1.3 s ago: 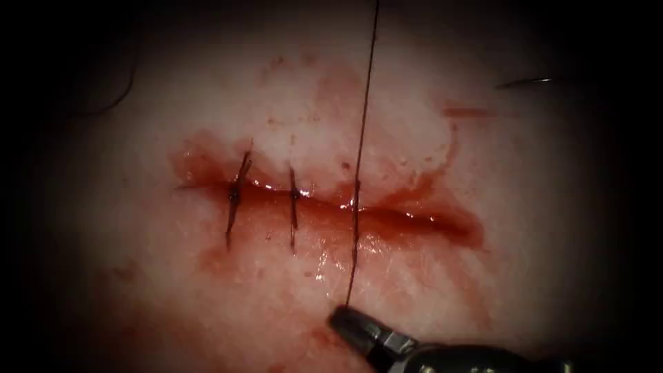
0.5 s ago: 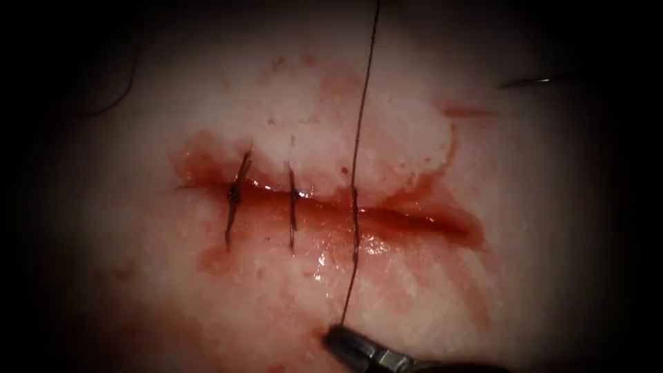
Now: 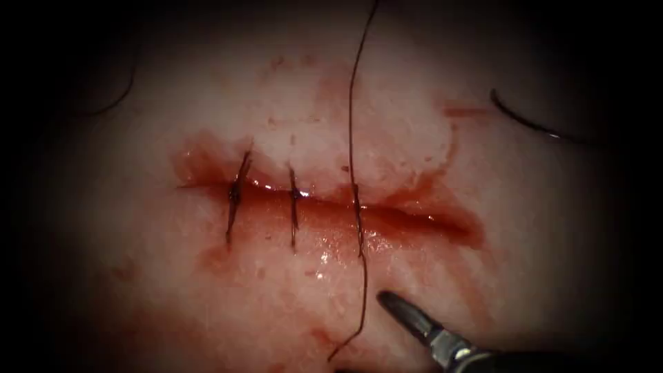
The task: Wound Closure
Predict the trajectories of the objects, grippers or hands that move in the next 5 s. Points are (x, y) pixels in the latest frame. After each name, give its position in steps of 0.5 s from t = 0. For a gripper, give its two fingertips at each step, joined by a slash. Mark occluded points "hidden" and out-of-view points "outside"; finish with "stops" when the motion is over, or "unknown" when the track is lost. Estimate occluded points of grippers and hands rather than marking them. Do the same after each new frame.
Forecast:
curved suture needle: (535, 123) (531, 137) (526, 150) (523, 161) hidden (501, 140) stops
black suture thread: (354, 180) (348, 170) (342, 159) (338, 150) (343, 151) (350, 157) (360, 167) (357, 173) (359, 179) (361, 201) (381, 238)
left gripper: outside outside outside (285, 149)/(285, 162) (291, 150)/(291, 161) (304, 153)/(304, 165) (321, 170)/(320, 183) (318, 175)/(318, 187) (317, 184)/(317, 196) (305, 250)/(305, 262) (293, 312)/(293, 325)
right gripper: (379, 299)/(384, 293) (340, 227)/(345, 219) (301, 154)/(305, 144) (269, 96)/(273, 85) (272, 109)/(275, 96) (297, 177)/(297, 166) (311, 271)/(293, 249) (352, 361)/(289, 317) (353, 353)/(325, 336) (360, 285)/(352, 279) (360, 215)/(352, 207)

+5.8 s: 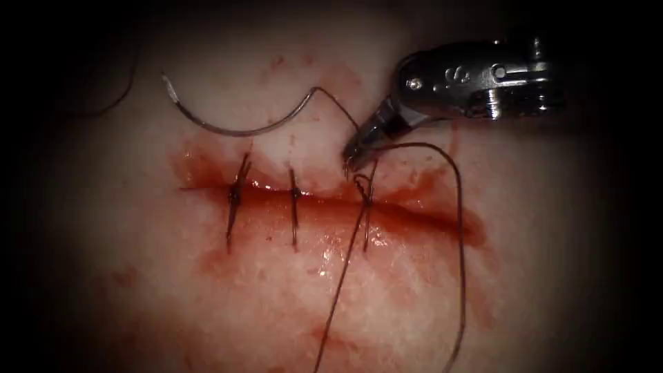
curved suture needle: (234, 116) (232, 151) (238, 150) (246, 144) (251, 151) (256, 158) stops
black suture thread: (399, 236) (396, 253) (397, 255) (398, 247) (394, 212) (391, 177) (387, 154) (394, 153) (381, 159) (395, 161) (395, 148)
left gripper: outside outside outside outside outside outside (346, 91)/(347, 105) (338, 139)/(339, 152) (313, 154)/(313, 170) (342, 114)/(342, 128) (353, 144)/(353, 158)
right gripper: (353, 170)/(345, 159) (352, 170)/(344, 159) (350, 168)/(341, 135) (346, 174)/(338, 120) (342, 208)/(337, 170) (337, 242)/(336, 220) (337, 254)/(339, 241) (354, 211)/(357, 199) (416, 162)/(419, 149) (336, 200)/(339, 188) (303, 237)/(325, 170)

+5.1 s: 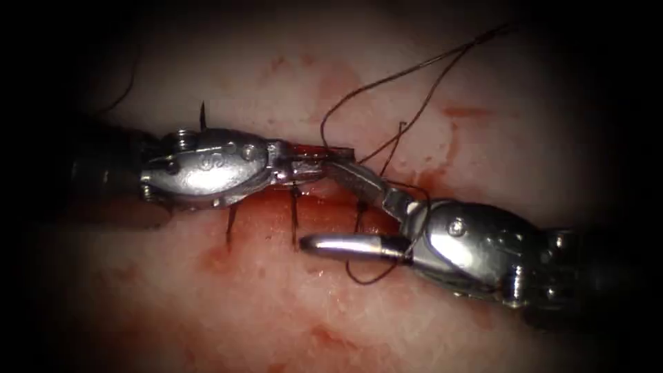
curved suture needle: (259, 162) (259, 162) (259, 162) (259, 162) (282, 120) (305, 79) (324, 60) (340, 56) stops
black suture thread: (394, 145) (414, 157) (418, 156) (421, 155) (419, 145) (417, 135) (407, 124) (392, 112) stops
left gripper: (353, 154)/(353, 168) (342, 208)/(344, 221) (357, 222)/(358, 235) (362, 228)/(363, 242) (351, 200)/(352, 214) (341, 172)/(342, 185) outside outside outside outside outside
right gripper: (300, 243)/(327, 163) (358, 213)/(396, 159) (363, 198)/(399, 162) (372, 170)/(416, 143) (373, 170)/(404, 149) (374, 170)/(391, 156) (366, 196)/(376, 185) (352, 240)/(360, 230) (350, 258)/(359, 248) (348, 266)/(358, 255) (344, 272)/(353, 261)

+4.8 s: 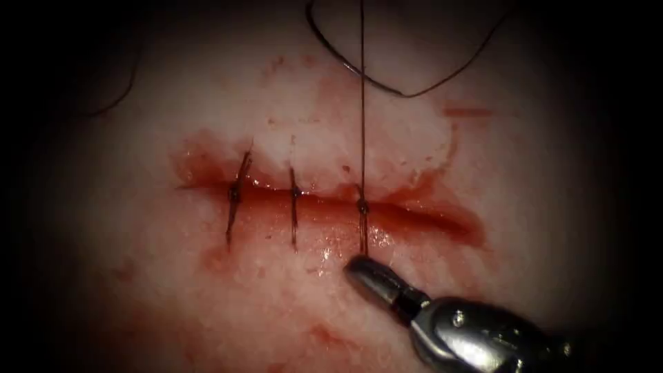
curved suture needle: (342, 54) (342, 56) (340, 53) (499, 33) (535, 76) (549, 81) (576, 98) (580, 98) (584, 102) (556, 108) (527, 114)
black suture thread: (392, 112) (391, 114) (394, 126) (369, 156) (369, 156) (374, 156) (376, 155) (373, 155) (423, 73) (387, 57) (351, 42)
right gripper: (346, 270)/(355, 259) (341, 276)/(350, 264) (351, 305)/(396, 239) (357, 212)/(399, 155) (334, 182)/(376, 130) (306, 167)/(348, 119) (280, 157)/(319, 110) (275, 160)/(314, 112) (298, 172)/(305, 161) (301, 210)/(318, 177) (303, 249)/(332, 193)

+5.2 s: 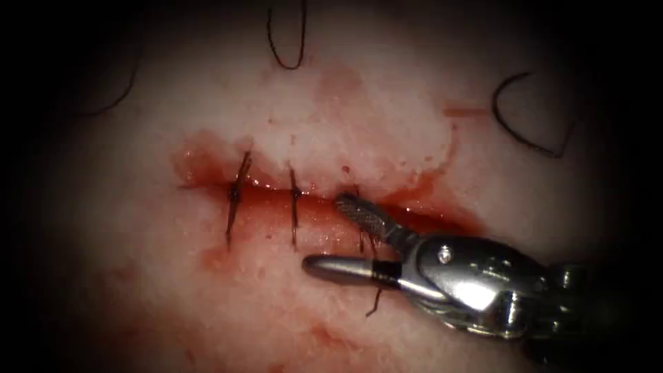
curved suture needle: (516, 117) (483, 99) (426, 70) (400, 68) (381, 74) stops
black suture thread: (337, 36) (398, 36) (449, 36) (397, 46) (317, 68) (324, 68) stops
left gripper: outside outside outside outside outside (227, 137)/(214, 162) (301, 182)/(274, 244) (375, 227)/(334, 325) (398, 230)/(355, 314) (413, 262)/(386, 312) (401, 267)/(394, 279)
right gripper: (304, 264)/(338, 199) (293, 277)/(327, 213) (293, 284)/(326, 220) (298, 287)/(332, 222) (327, 291)/(358, 224) (367, 294)/(395, 226) (400, 296)/(425, 228) (434, 297)/(456, 230) (435, 298)/(457, 230) (441, 295)/(462, 229) (433, 295)/(454, 228)

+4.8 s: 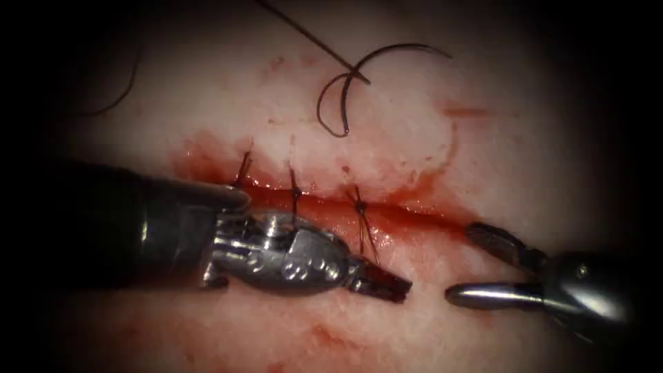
left gripper: (410, 287)/(404, 298) (386, 237)/(379, 251) (366, 221)/(359, 234) (366, 211)/(360, 224) (368, 197)/(363, 210) (369, 183)/(364, 197) (370, 188)/(365, 201) (371, 188)/(366, 201) (348, 166)/(342, 180) (318, 145)/(313, 161) (325, 150)/(320, 165)
right gripper: (446, 294)/(468, 228) (413, 295)/(433, 228) (357, 260)/(377, 192) (324, 245)/(346, 175) (300, 235)/(325, 165) (284, 228)/(310, 158) (282, 220)/(308, 152) (293, 192)/(300, 173) (301, 220)/(324, 167) (328, 254)/(356, 182) (297, 229)/(326, 160)

